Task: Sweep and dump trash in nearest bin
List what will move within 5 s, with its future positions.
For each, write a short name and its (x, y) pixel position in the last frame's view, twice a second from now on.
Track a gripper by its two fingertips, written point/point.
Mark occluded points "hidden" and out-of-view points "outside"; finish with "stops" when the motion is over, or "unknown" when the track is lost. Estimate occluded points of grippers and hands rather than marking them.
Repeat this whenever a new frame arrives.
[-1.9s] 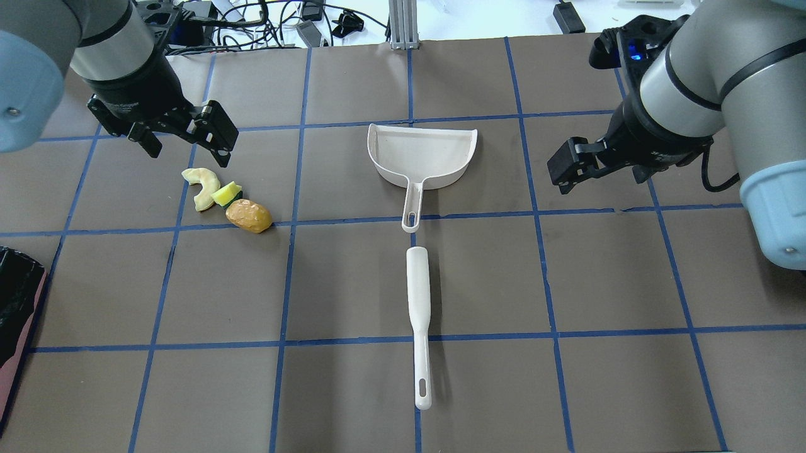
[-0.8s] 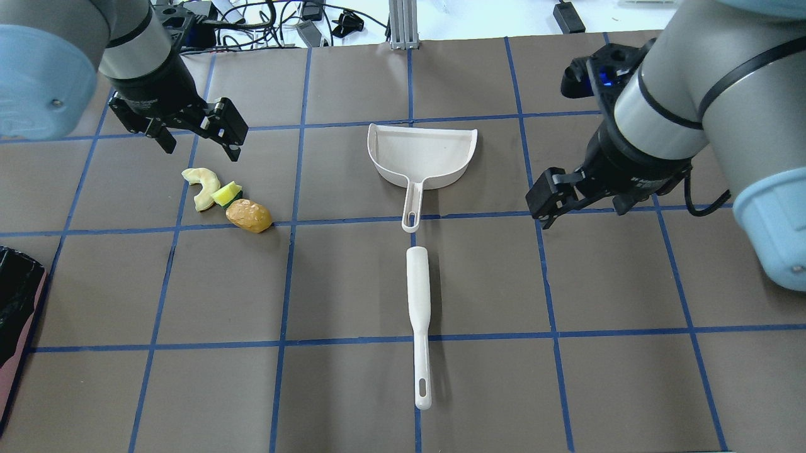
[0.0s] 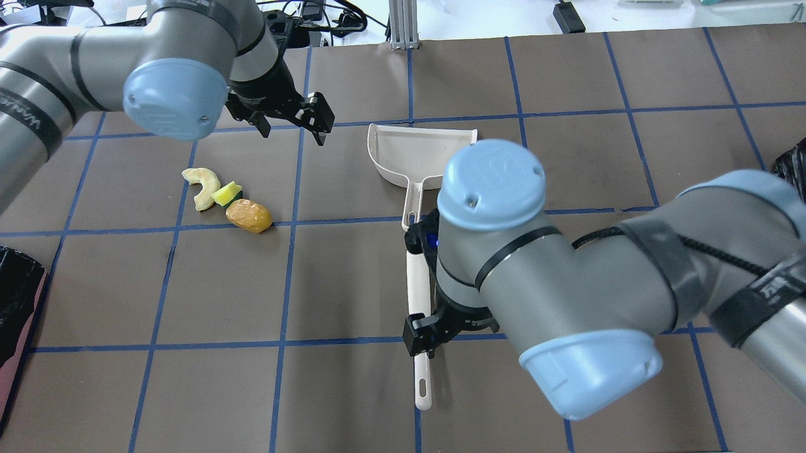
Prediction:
white dustpan: (421, 164) (421, 164) (421, 164) (421, 164) (421, 164) (423, 164) (424, 163) (431, 156) (417, 145) (329, 119) (242, 93)
white hand brush: (419, 322) (419, 322) (419, 322) (419, 322) (419, 323) (413, 326) (415, 326) (421, 322) (423, 314) (408, 291) (393, 268)
robot's left gripper: (286, 138)/(335, 147) (333, 148)/(381, 158) (370, 165)/(416, 174) (387, 188)/(432, 200) (387, 206)/(429, 217) (397, 211)/(422, 217) (401, 212)/(425, 217) (406, 214)/(422, 217) (401, 194)/(418, 197) (318, 138)/(334, 143) (175, 122)/(188, 130)
robot's right gripper: (424, 363)/(481, 341) (404, 385)/(456, 367) (402, 392)/(448, 376) (401, 394)/(445, 385) (406, 394)/(437, 389) (413, 393)/(430, 390) (414, 391)/(431, 392) (415, 385)/(432, 387) (415, 382)/(432, 384) (410, 376)/(427, 377) (384, 336)/(400, 338)

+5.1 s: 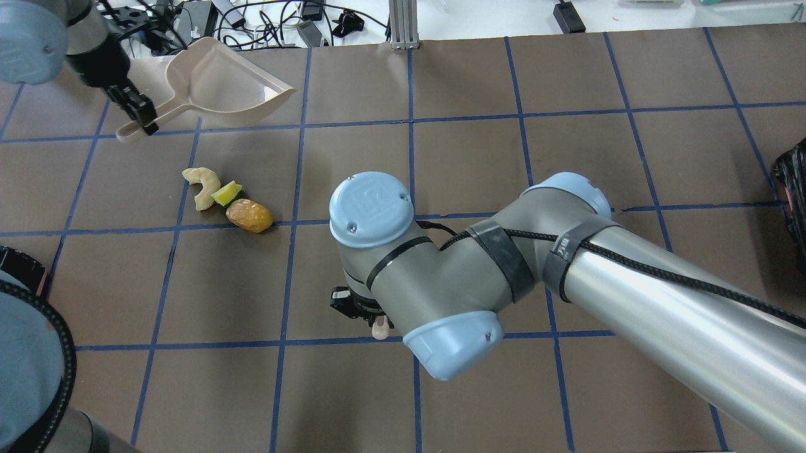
white dustpan: (217, 86) (143, 133) (118, 165) (116, 186) (119, 194) stops
white hand brush: (389, 262) (350, 214) (311, 206) (277, 220) (261, 231) (254, 239) (252, 245) (238, 240) (220, 235) (198, 231) (182, 227)
yellow-green sponge piece: (227, 194) (227, 194) (227, 194) hidden hidden hidden hidden hidden (212, 179) hidden hidden
robot's left gripper: (139, 126)/(151, 135) (47, 152)/(52, 164) (16, 165)/(15, 179) (27, 170)/(22, 184) (36, 175)/(30, 188) stops
robot's right gripper: (373, 321)/(390, 322) (335, 267)/(351, 269) (291, 258)/(306, 262) (247, 260)/(259, 268) (214, 262)/(224, 271) (209, 281)/(219, 290) (209, 285)/(219, 293) (192, 278)/(204, 285) (181, 280)/(195, 284) (179, 284)/(195, 285) (175, 282)/(191, 279)

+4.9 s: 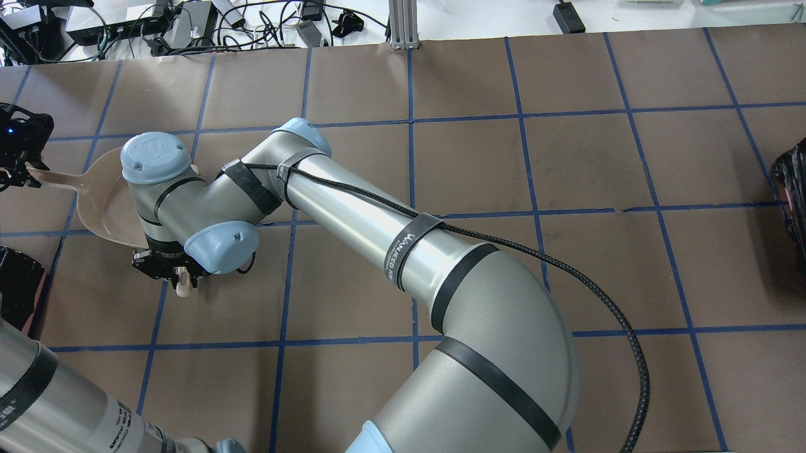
white dustpan: (121, 198) (121, 198) (123, 199) (123, 199) (121, 199) (100, 196) (70, 196) (13, 208) hidden hidden hidden
white hand brush: (188, 228) (165, 223) (147, 227) (164, 215) (186, 208) (286, 236) (377, 267) (407, 303) (411, 315) stops
pale curved pastry: hidden hidden hidden hidden hidden hidden (89, 191) (18, 201) hidden hidden hidden
yellow-green sponge piece: hidden (115, 194) (101, 200) (115, 197) (118, 196) (95, 196) (61, 197) (1, 205) hidden hidden hidden
orange-brown bread roll: hidden (130, 225) (124, 226) (127, 223) (126, 222) (106, 224) (74, 229) (8, 247) hidden hidden hidden
robot's left gripper: (42, 175)/(35, 188) (42, 175)/(35, 188) (45, 178)/(38, 191) (46, 179)/(39, 192) (45, 178)/(38, 191) (24, 172)/(17, 186) outside outside outside outside outside
robot's right gripper: (177, 283)/(193, 282) (172, 281)/(188, 276) (176, 281)/(190, 273) (178, 272)/(193, 266) (186, 250)/(202, 250) (276, 262)/(292, 264) (370, 329)/(387, 329) (406, 370)/(423, 369) stops

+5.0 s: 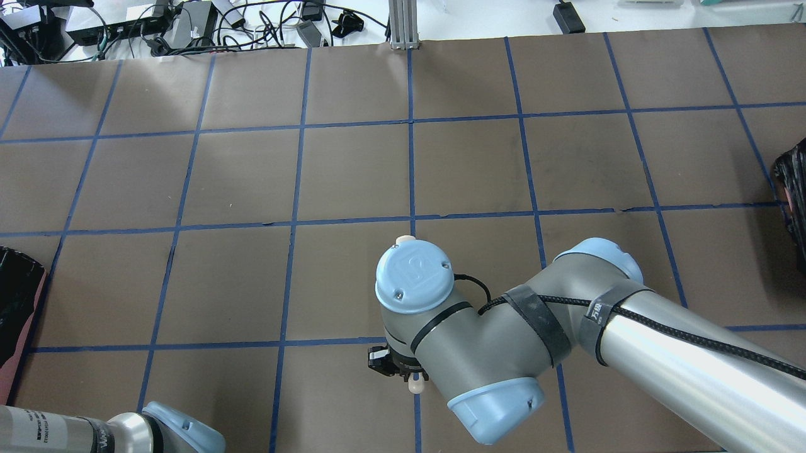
white dustpan: hidden hidden hidden hidden (7, 203) (36, 123) (78, 105) (173, 96) (267, 86) (327, 100) (367, 125)
robot's left gripper: outside outside outside outside outside outside outside/(6, 143) (120, 128)/(139, 134) (251, 136)/(269, 138) (333, 149)/(350, 150) (364, 169)/(381, 170)
robot's right gripper: (408, 376)/(424, 375) (409, 375)/(426, 374) (406, 373)/(433, 370) (387, 348)/(436, 345) (366, 296)/(427, 294) (418, 247)/(478, 242) (524, 185)/(598, 185) (570, 162)/(644, 160) (574, 156)/(646, 148) stops

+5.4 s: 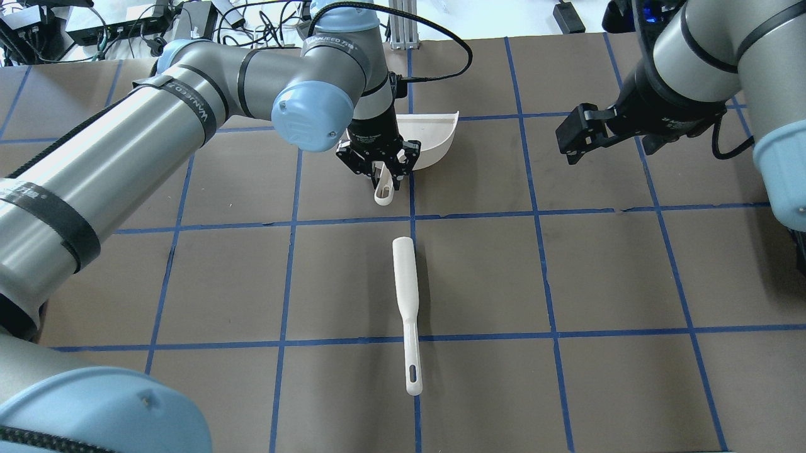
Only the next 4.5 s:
white dustpan: (402, 146) (405, 149) (403, 151) (408, 156) stops
robot's left gripper: (378, 188)/(396, 188) (382, 192)/(399, 192) (385, 195)/(402, 195) (396, 204)/(413, 202) (384, 199)/(429, 195) (323, 157)/(374, 152) (225, 127)/(281, 119) (143, 138)/(204, 136) (141, 153)/(203, 152) (145, 155)/(207, 154)

